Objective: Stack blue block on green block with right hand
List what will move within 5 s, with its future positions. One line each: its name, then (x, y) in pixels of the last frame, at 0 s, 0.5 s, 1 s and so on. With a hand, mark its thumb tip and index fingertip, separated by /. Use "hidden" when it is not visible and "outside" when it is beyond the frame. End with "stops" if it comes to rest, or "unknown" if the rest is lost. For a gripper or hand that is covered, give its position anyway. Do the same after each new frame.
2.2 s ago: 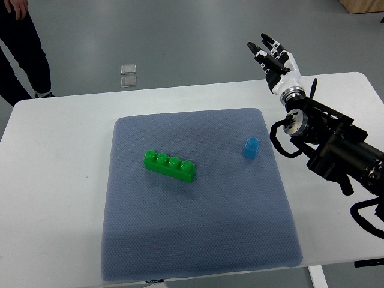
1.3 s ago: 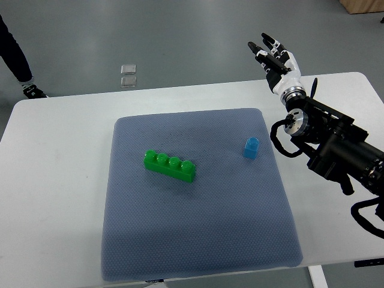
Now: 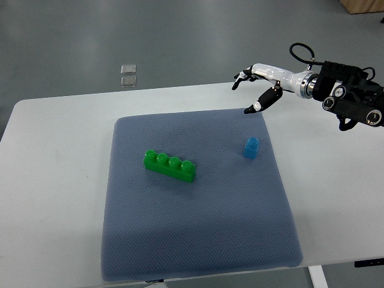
right robot hand: (245, 112)/(233, 89) (270, 125)/(253, 108) (265, 138)/(247, 122) (262, 147)/(244, 132) (260, 150)/(240, 135) (259, 152)/(239, 137) (259, 154)/(239, 140) (259, 157)/(238, 143) (258, 157)/(237, 143) (260, 156)/(239, 143) (261, 155)/(241, 141)

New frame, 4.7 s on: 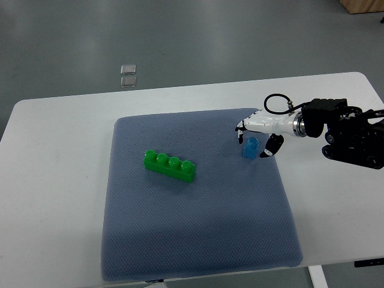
small blue block: (251, 148) (251, 148) (250, 148) (249, 148) (248, 148) (248, 148) (248, 148) (247, 147) (247, 148) (238, 146) (208, 135)
right robot hand: (261, 156)/(241, 143) (261, 154)/(241, 140) (258, 153)/(239, 141) (256, 152)/(237, 141) (256, 154)/(238, 145) (255, 155)/(237, 146) (256, 154)/(238, 145) (253, 152)/(238, 146) (252, 152)/(237, 146) (243, 150)/(229, 144) (214, 139)/(198, 135)

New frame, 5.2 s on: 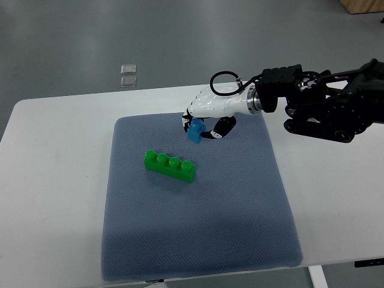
small blue block: (196, 131) (172, 148) (175, 154) (174, 156) (172, 159) stops
right robot hand: (202, 135)/(186, 131) (178, 151)/(161, 148) (181, 158)/(164, 155) (181, 159)/(163, 156) (178, 161)/(161, 159) (178, 163)/(161, 160) (179, 162)/(162, 160) (182, 159)/(163, 156) (191, 153)/(167, 145) (205, 127)/(181, 115) (214, 85)/(207, 59)

